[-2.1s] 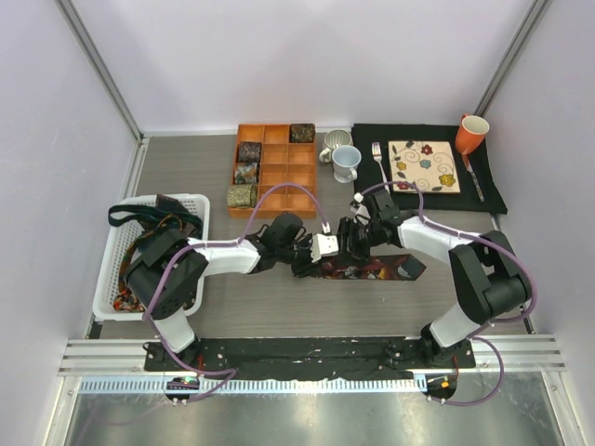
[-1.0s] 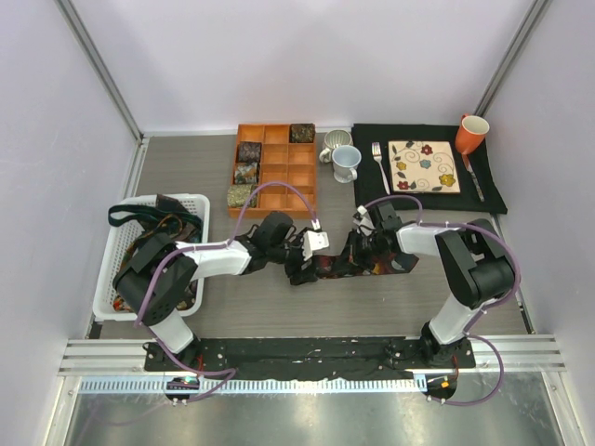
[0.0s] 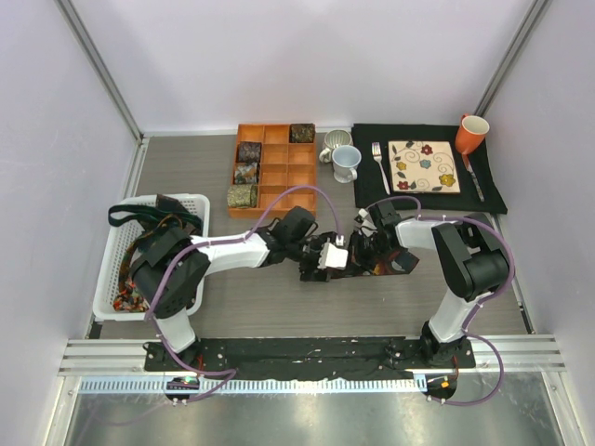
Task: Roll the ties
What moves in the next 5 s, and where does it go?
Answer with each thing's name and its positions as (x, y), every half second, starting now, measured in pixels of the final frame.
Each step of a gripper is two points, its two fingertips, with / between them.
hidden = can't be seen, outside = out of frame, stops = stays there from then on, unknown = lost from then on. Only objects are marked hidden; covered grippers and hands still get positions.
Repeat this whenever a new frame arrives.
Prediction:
robot's left gripper: (334, 255)/(329, 280) (333, 266)/(331, 276) (328, 263)/(327, 273) (322, 258)/(323, 268) (320, 261)/(321, 270) (321, 261)/(322, 270) (320, 260)/(322, 271) (319, 252)/(326, 274) (326, 259)/(329, 267) stops
robot's right gripper: (337, 274)/(337, 274) (338, 274)/(339, 274) (348, 263)/(350, 264) (347, 265)/(349, 266) (344, 260)/(352, 265) (325, 252)/(333, 257) (326, 256)/(326, 256) (335, 260)/(335, 260) (335, 259)/(337, 260) (328, 250)/(336, 254) (329, 258)/(334, 261)

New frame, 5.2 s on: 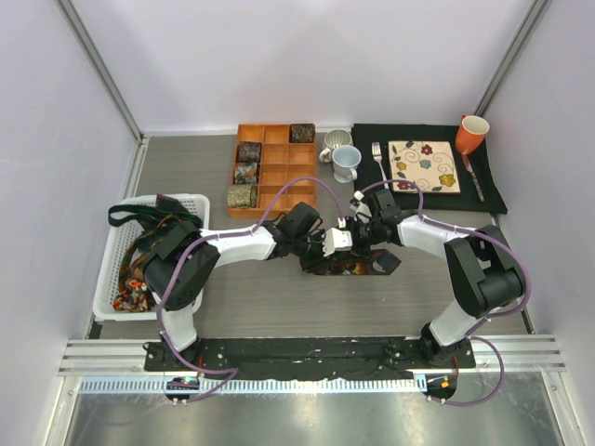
dark red patterned tie: (356, 264) (356, 264) (355, 264) (355, 264) (353, 265) (350, 269) (348, 269) (345, 269) (342, 268) stops
robot's left gripper: (325, 260)/(326, 270) (322, 255)/(325, 273) (322, 254)/(327, 275) (332, 254)/(339, 273) (330, 261)/(331, 271) (326, 261)/(328, 272) (322, 257)/(325, 276) (324, 247)/(330, 274) (325, 246)/(326, 278) (327, 255)/(327, 282) (326, 264)/(326, 274)
robot's right gripper: (328, 258)/(335, 261) (331, 260)/(331, 260) (340, 261)/(340, 261) (344, 263)/(344, 263) (345, 260)/(353, 263) (331, 254)/(342, 259) (337, 264)/(337, 264) (345, 275)/(345, 275) (340, 274)/(340, 274) stops

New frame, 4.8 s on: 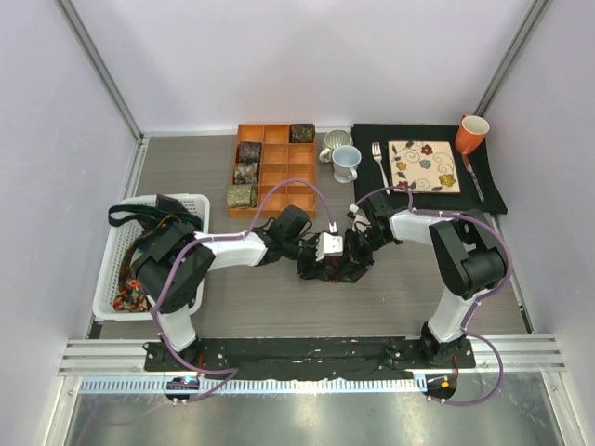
robot's right gripper: (338, 274)/(338, 274) (338, 263)/(346, 266) (332, 263)/(340, 266) (333, 265)/(333, 265) (340, 268)/(340, 268) (341, 268)/(341, 268) (349, 251)/(363, 258) (336, 255)/(350, 267) (335, 260)/(345, 271) (338, 264)/(340, 266) (339, 265)/(339, 265)

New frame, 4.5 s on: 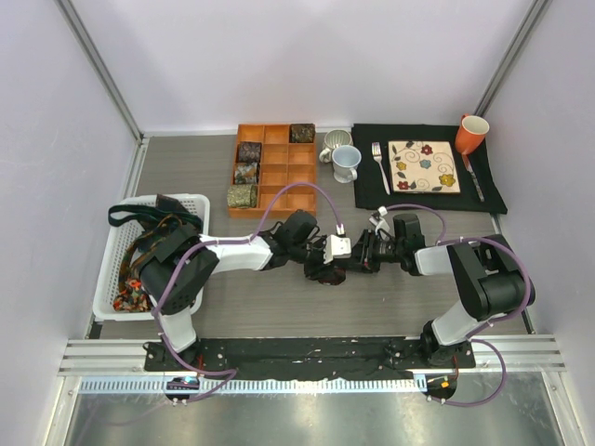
dark red patterned tie: (332, 271) (332, 271) (332, 271) (332, 268) (333, 234) (325, 199) (309, 191) (301, 191) (299, 193) stops
robot's left gripper: (333, 264)/(334, 276) (325, 261)/(328, 285) (322, 256)/(327, 285) (330, 265)/(331, 277) (315, 252)/(321, 280) (277, 224)/(291, 249) (244, 223)/(265, 237) (223, 225)/(247, 235) (217, 226)/(242, 236) stops
robot's right gripper: (338, 264)/(340, 266) (339, 265)/(339, 265) (338, 265)/(338, 265) (340, 262)/(340, 262) (341, 246)/(341, 246) (334, 192)/(334, 192) (311, 185)/(311, 185) (303, 181)/(303, 181) (295, 189)/(295, 189) (296, 193)/(296, 193) (301, 197)/(301, 197)

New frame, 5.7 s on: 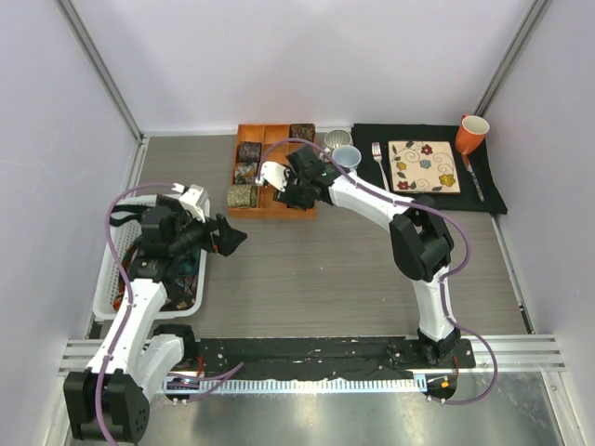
robot's left gripper: (221, 223)/(245, 233) (244, 197)/(259, 209) (272, 199)/(279, 207) (283, 196)/(289, 204) (288, 198)/(293, 205) (294, 202)/(297, 206) (296, 205)/(296, 205) (299, 201)/(299, 201) (301, 191)/(301, 191) stops
robot's right gripper: (293, 202)/(297, 187) (301, 175)/(311, 164) (321, 195)/(328, 192) (313, 192)/(319, 189) (311, 195)/(317, 193) (311, 194)/(315, 192) (310, 193)/(314, 192) (309, 181)/(314, 179) (312, 181)/(320, 179) (311, 190)/(320, 187) (310, 194)/(316, 193)

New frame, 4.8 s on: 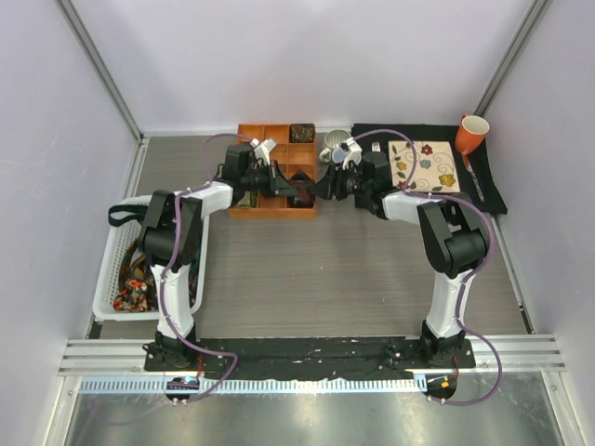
robot's left gripper: (298, 192)/(298, 192) (297, 193)/(297, 193) (295, 194)/(295, 194) (293, 195)/(293, 195) (294, 189)/(294, 189) (292, 193)/(292, 193) (292, 192)/(293, 192) (290, 194)/(299, 192) (273, 167)/(297, 172) (242, 136)/(269, 146) (207, 168)/(238, 169)
robot's right gripper: (310, 190)/(318, 188) (310, 195)/(311, 195) (308, 194)/(308, 194) (305, 194)/(305, 194) (308, 189)/(308, 189) (308, 194)/(308, 194) (308, 192)/(308, 192) (309, 196)/(311, 197) (311, 184)/(318, 193) (320, 166)/(329, 172) (356, 169)/(377, 170)

